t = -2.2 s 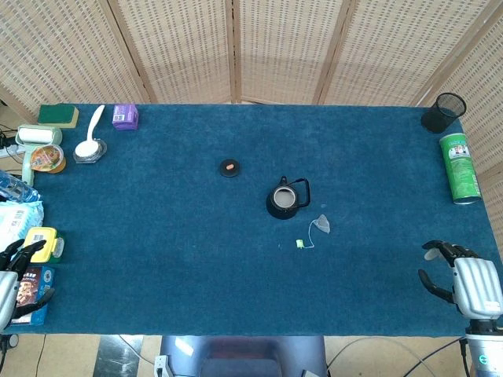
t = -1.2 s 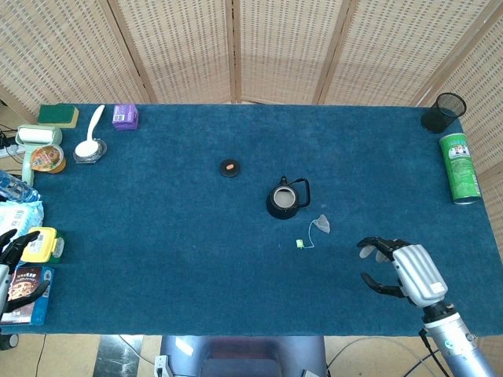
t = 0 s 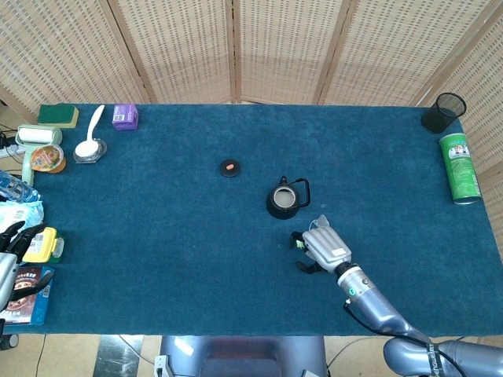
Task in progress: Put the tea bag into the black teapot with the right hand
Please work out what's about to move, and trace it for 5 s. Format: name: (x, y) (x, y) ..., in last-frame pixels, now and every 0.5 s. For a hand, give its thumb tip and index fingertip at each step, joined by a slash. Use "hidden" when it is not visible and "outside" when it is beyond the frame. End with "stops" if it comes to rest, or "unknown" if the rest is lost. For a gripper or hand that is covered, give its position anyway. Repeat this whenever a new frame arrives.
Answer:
left robot hand: (52, 273)/(46, 225) (51, 273)/(45, 225) (49, 273)/(43, 225) (48, 274)/(42, 226) (47, 275)/(41, 227) (45, 275)/(39, 227) (45, 275)/(38, 227) (45, 275)/(38, 227) (45, 275)/(38, 227) (48, 277)/(41, 229) (51, 284)/(46, 235)
right robot hand: (297, 263)/(292, 244) (299, 252)/(297, 241) (299, 247)/(298, 241) (300, 247)/(299, 241) (299, 245)/(298, 240) (299, 245)/(297, 240) (300, 246)/(299, 240) (301, 244)/(300, 240) (301, 243)/(301, 239) (307, 238)/(306, 234) (312, 222)/(312, 218)

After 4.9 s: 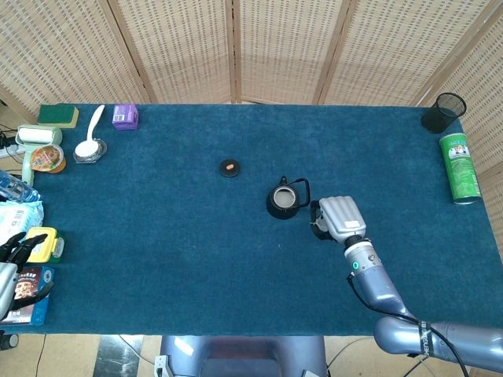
tea bag: (321, 225) (308, 222) (285, 216) (283, 214) (284, 207) (275, 202) (281, 200) stops
left robot hand: (52, 283)/(46, 235) (49, 287)/(42, 238) (45, 290)/(38, 242) (40, 292)/(33, 244) (37, 293)/(30, 246) (34, 294)/(26, 248) (32, 295)/(24, 248) stops
right robot hand: (312, 225)/(312, 221) (308, 210)/(309, 206) (300, 202)/(299, 195) (292, 195)/(289, 186) (285, 189)/(284, 183) (282, 186)/(281, 180) (281, 187)/(281, 182) (283, 192)/(282, 187) (279, 213)/(275, 204) (278, 224)/(270, 204) (283, 220)/(274, 196)

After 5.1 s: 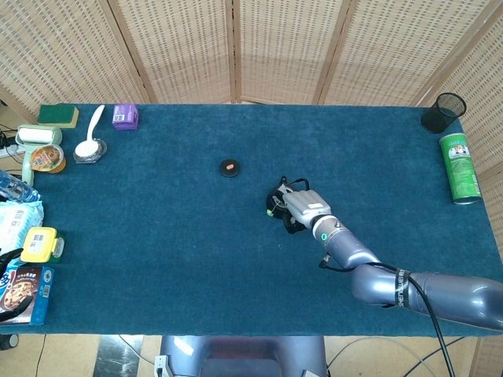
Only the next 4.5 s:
left robot hand: (31, 297)/(23, 250) (31, 297)/(22, 250) (29, 297)/(21, 251) (29, 297)/(20, 251) (29, 297)/(20, 251) (29, 297)/(20, 251) (31, 297)/(22, 250) (41, 295)/(34, 248) (48, 296)/(40, 249) (53, 298)/(45, 251)
right robot hand: (284, 219)/(275, 195) (284, 220)/(275, 196) (288, 221)/(277, 195) (287, 224)/(277, 199) (291, 224)/(281, 198) (294, 223)/(284, 195) (295, 219)/(282, 189) (317, 213)/(304, 178) (351, 230)/(345, 191) (387, 253)/(390, 210)

